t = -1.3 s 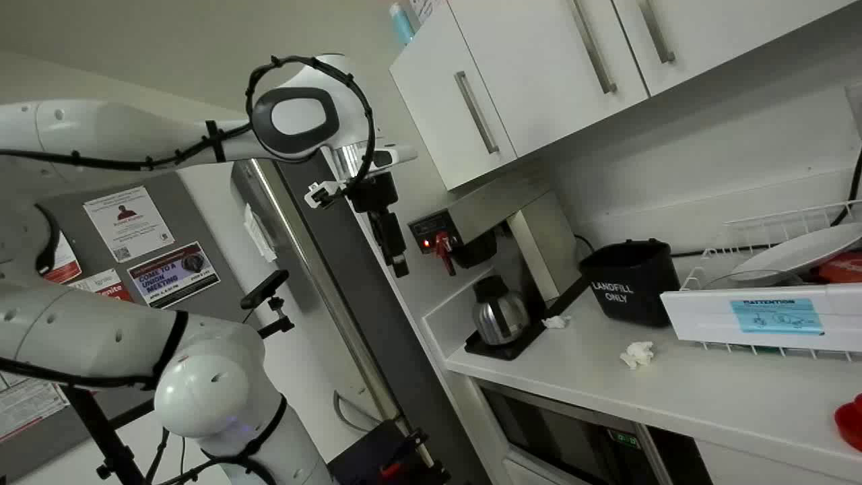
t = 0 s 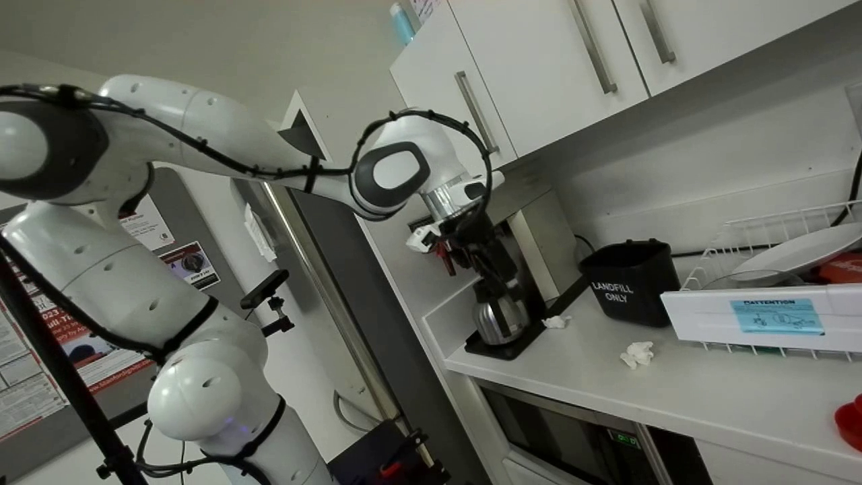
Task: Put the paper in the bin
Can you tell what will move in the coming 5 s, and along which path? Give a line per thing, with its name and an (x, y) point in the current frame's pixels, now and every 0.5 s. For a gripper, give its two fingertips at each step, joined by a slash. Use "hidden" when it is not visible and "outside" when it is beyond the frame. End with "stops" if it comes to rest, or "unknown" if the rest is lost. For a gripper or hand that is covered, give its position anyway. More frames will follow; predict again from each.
crumpled white paper: (637, 354) (637, 354) (637, 354) (637, 354) (637, 354) (637, 354) (639, 353) (640, 352) (631, 330) (608, 282) (598, 255)
gripper: (520, 298)/(499, 291) (562, 329)/(541, 322) (568, 326)/(546, 318) (602, 328)/(578, 315) (631, 337)/(607, 325) (642, 345)/(618, 334) (649, 354)/(630, 345) (648, 356)/(644, 353) (643, 334)/(642, 333) (611, 276)/(610, 276) (602, 248)/(601, 247)

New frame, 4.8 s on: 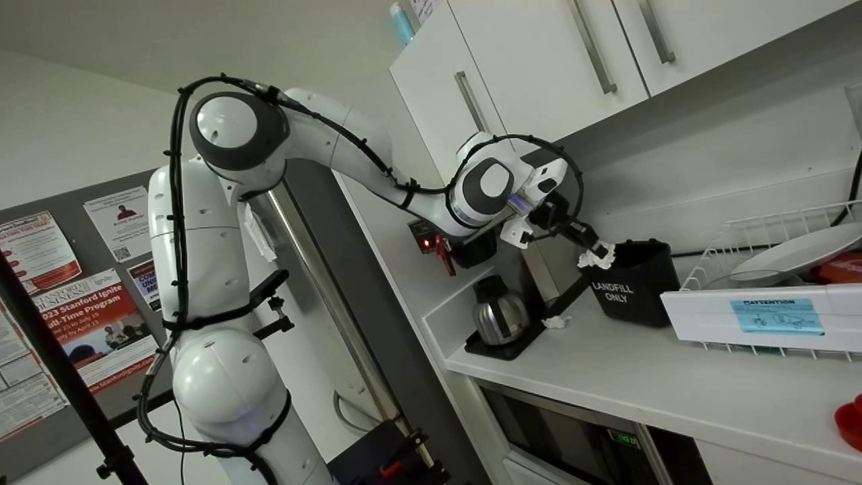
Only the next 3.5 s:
crumpled white paper: (597, 256) (599, 254) (601, 252) (604, 250) (612, 245) hidden hidden hidden
gripper: (604, 254)/(602, 253) (602, 247)/(600, 247) (609, 241)/(607, 241) (608, 245)/(606, 245) (617, 236)/(615, 236) (628, 239)/(616, 237) (634, 241)/(606, 236) (626, 235)/(597, 230)

